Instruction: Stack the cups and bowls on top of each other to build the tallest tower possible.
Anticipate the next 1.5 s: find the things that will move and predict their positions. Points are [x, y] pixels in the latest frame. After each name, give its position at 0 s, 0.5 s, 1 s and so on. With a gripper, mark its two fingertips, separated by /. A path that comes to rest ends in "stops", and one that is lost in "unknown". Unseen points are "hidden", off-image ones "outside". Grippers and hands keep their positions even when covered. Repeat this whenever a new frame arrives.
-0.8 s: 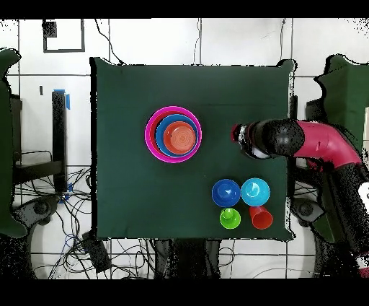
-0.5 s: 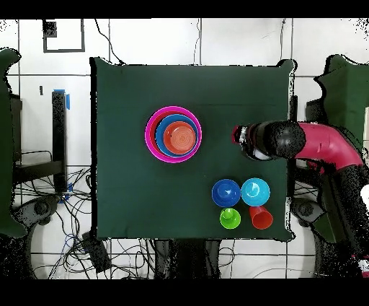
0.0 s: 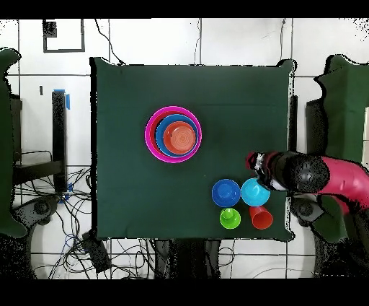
gripper: [252, 158]/[263, 161] [264, 180]/[276, 183] [243, 174]/[255, 176] [225, 178]/[237, 179]

